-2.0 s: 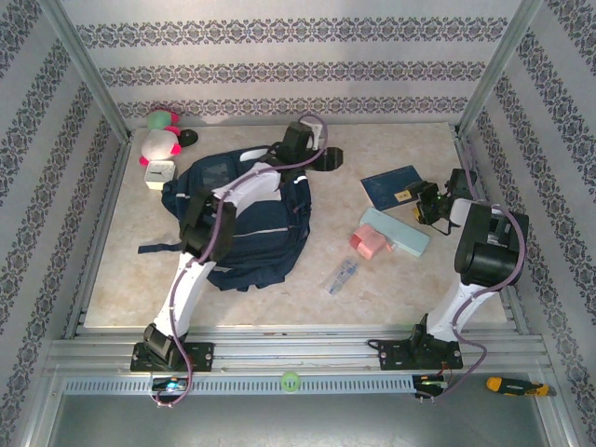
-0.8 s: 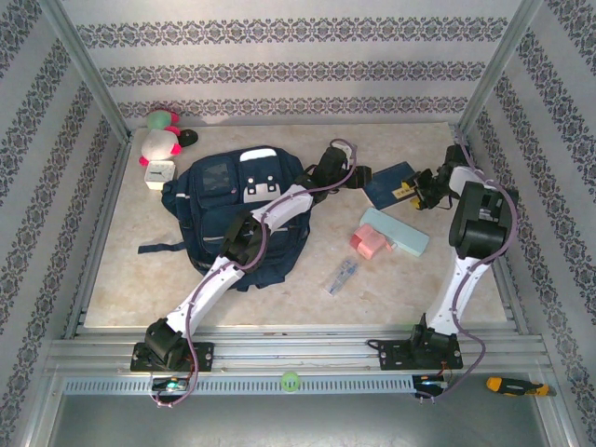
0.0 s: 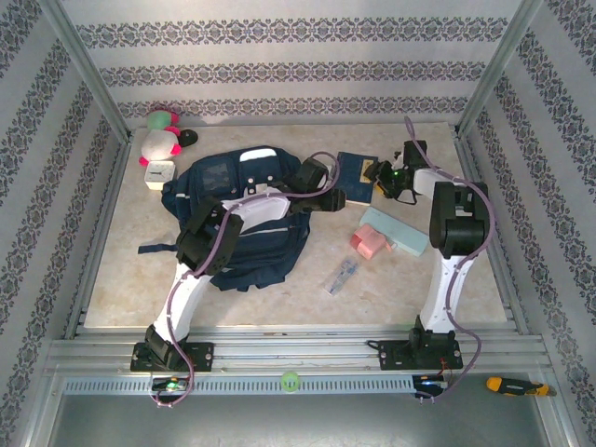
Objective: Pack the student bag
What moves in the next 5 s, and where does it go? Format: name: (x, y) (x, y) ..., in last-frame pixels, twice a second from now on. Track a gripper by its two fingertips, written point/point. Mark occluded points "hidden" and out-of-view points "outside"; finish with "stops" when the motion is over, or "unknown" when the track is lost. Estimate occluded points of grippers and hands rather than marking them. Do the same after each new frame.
dark blue book with yellow label: (356, 178) (355, 178) (354, 178) (358, 178) (366, 178) (371, 179) (373, 180) (373, 180) (369, 180) (360, 177) (354, 175)
robot's left gripper: (329, 200)/(341, 201) (324, 173)/(336, 172) (323, 184)/(334, 183) (332, 190)/(343, 188) (344, 183)/(353, 180) (350, 181)/(358, 178) (346, 188)/(355, 185) (346, 188)/(355, 186) (346, 188)/(355, 185) (346, 182)/(354, 178) (342, 180)/(350, 176)
robot's right gripper: (366, 176)/(375, 186) (371, 176)/(379, 183) (368, 185)/(375, 190) (370, 187)/(375, 190) (371, 188)/(375, 191) (371, 188)/(375, 191) (388, 181)/(398, 189) (385, 192)/(392, 197) (385, 192)/(388, 195) (374, 193)/(377, 196) (358, 195)/(361, 197)

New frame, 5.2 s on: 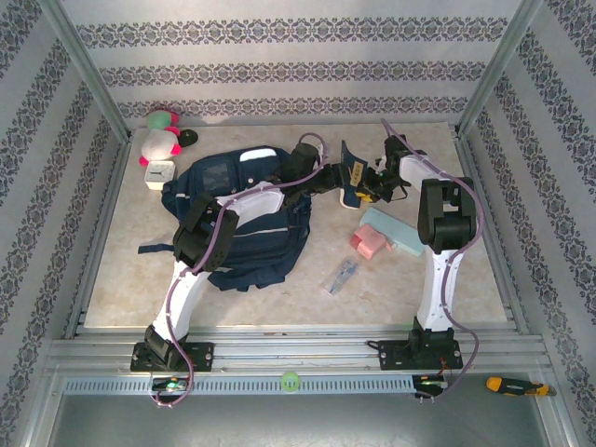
dark blue book with yellow label: (353, 175) (328, 181) (319, 183) (320, 183) (323, 178) (324, 173) (332, 161) (339, 155) (341, 154) (331, 173) (316, 203)
robot's left gripper: (341, 179)/(349, 176) (309, 191)/(319, 187) (298, 193)/(310, 190) (300, 192)/(309, 190) (311, 185)/(314, 185) (304, 182)/(307, 182) (304, 178)/(306, 179) (310, 177)/(311, 178) (309, 176)/(310, 178) (295, 175)/(306, 189) (272, 197)/(283, 231)
robot's right gripper: (357, 195)/(360, 197) (341, 194)/(344, 195) (335, 196)/(337, 197) (335, 195)/(337, 197) (335, 195)/(337, 197) (343, 168)/(356, 176) (351, 167)/(372, 167) (350, 174)/(362, 172) (340, 178)/(341, 174) (344, 183)/(345, 182) (330, 227)/(331, 226)

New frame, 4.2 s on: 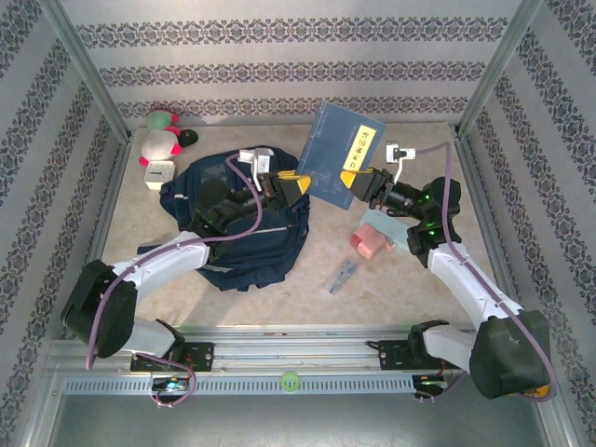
dark blue book with yellow label: (340, 155) (325, 185) (310, 216) (299, 238) (306, 225) (317, 211) (343, 191) (342, 196) (371, 195) (355, 210) (309, 216)
navy blue backpack: (240, 216) (240, 216) (240, 216) (240, 216) (240, 216) (240, 216) (240, 216) (240, 216) (253, 213) (264, 209) (271, 208)
robot's left gripper: (307, 176)/(308, 178) (279, 178)/(296, 203) (273, 211)/(280, 244) (280, 238)/(280, 241) (279, 228)/(280, 231) (280, 210)/(283, 222) (246, 231)/(252, 256) (235, 249)/(237, 271) (254, 218)/(255, 219) (270, 188)/(271, 189) (275, 182)/(276, 183)
robot's right gripper: (341, 174)/(342, 173) (344, 196)/(345, 195) (322, 247)/(322, 245) (315, 243)/(318, 230) (333, 233)/(339, 214) (338, 217)/(338, 216) (359, 206)/(359, 206) (357, 209)/(358, 210) (379, 210)/(379, 211) (363, 228)/(364, 229) (313, 226)/(313, 226)

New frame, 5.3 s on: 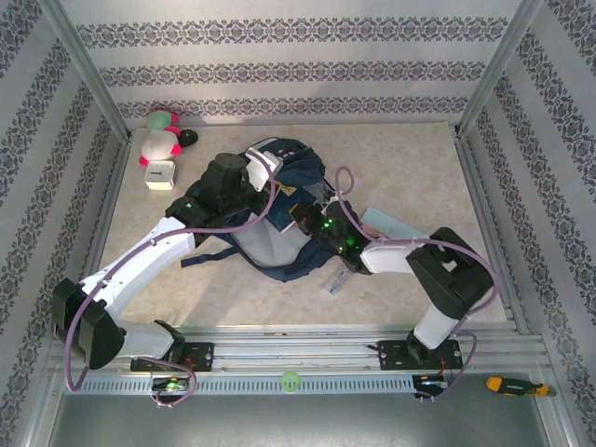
navy blue backpack: (271, 209) (272, 209) (273, 210) (279, 210) (280, 204) (280, 204) (282, 203) (289, 201) (292, 198) (292, 194) (282, 191)
robot's left gripper: (276, 182)/(277, 183) (277, 181)/(278, 182) (277, 184)/(278, 184) (283, 211)/(284, 212) (282, 222)/(298, 238) (223, 210)/(246, 213) (207, 229)/(227, 223) (226, 225)/(240, 218) (232, 234)/(242, 230) (242, 229)/(246, 230) (249, 229)/(249, 229)
robot's right gripper: (291, 210)/(292, 210) (281, 195)/(282, 196) (292, 207)/(299, 220) (316, 212)/(327, 222) (315, 213)/(333, 210) (290, 266)/(292, 239) (290, 247)/(290, 247) (313, 227)/(313, 226) (317, 214)/(317, 214) stops

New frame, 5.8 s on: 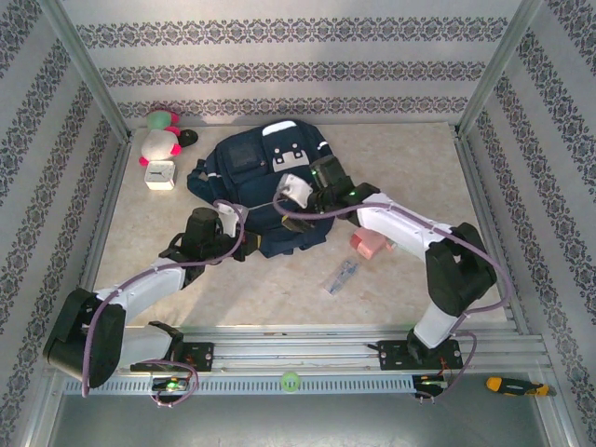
robot's left gripper: (260, 238)/(260, 238) (255, 252)/(255, 252) (208, 235)/(225, 230) (206, 234)/(223, 228) (228, 241)/(241, 232) (244, 239)/(251, 231) (245, 230)/(247, 228) (245, 236)/(248, 235) (250, 239)/(250, 239) (263, 238)/(263, 238) (257, 247)/(257, 247)
robot's right gripper: (285, 218)/(293, 200) (309, 225)/(325, 224) (296, 227)/(312, 218) (277, 248)/(279, 231) (287, 241)/(287, 241) (286, 242)/(286, 241) (286, 242)/(286, 242) (286, 241)/(286, 241) (286, 239)/(286, 239) (278, 235)/(281, 229) (315, 199)/(326, 200)

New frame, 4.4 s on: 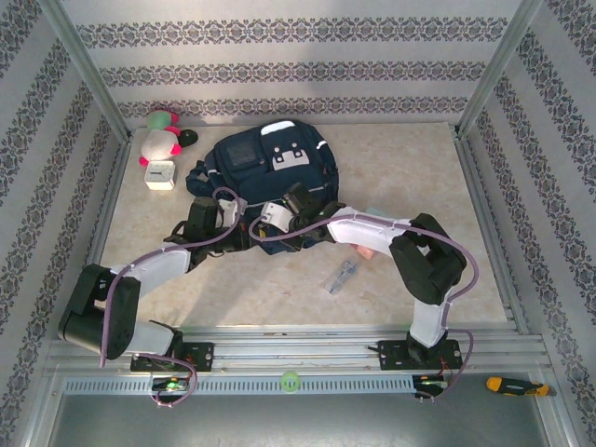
robot's left gripper: (264, 236)/(264, 236) (257, 247)/(257, 247) (271, 248)/(271, 248) (289, 251)/(300, 255) (263, 232)/(275, 257) (272, 233)/(281, 256) (271, 234)/(275, 247) (273, 241)/(274, 246) (281, 242)/(281, 243) (287, 243)/(287, 243) (287, 242)/(287, 243)
robot's right gripper: (281, 232)/(281, 232) (309, 195)/(322, 193) (311, 216)/(318, 218) (307, 212)/(317, 215) (311, 208)/(322, 207) (296, 245)/(306, 244) (296, 246)/(305, 245) (291, 248)/(300, 249) (293, 243)/(303, 243) (294, 248)/(306, 246) (305, 241)/(306, 241)

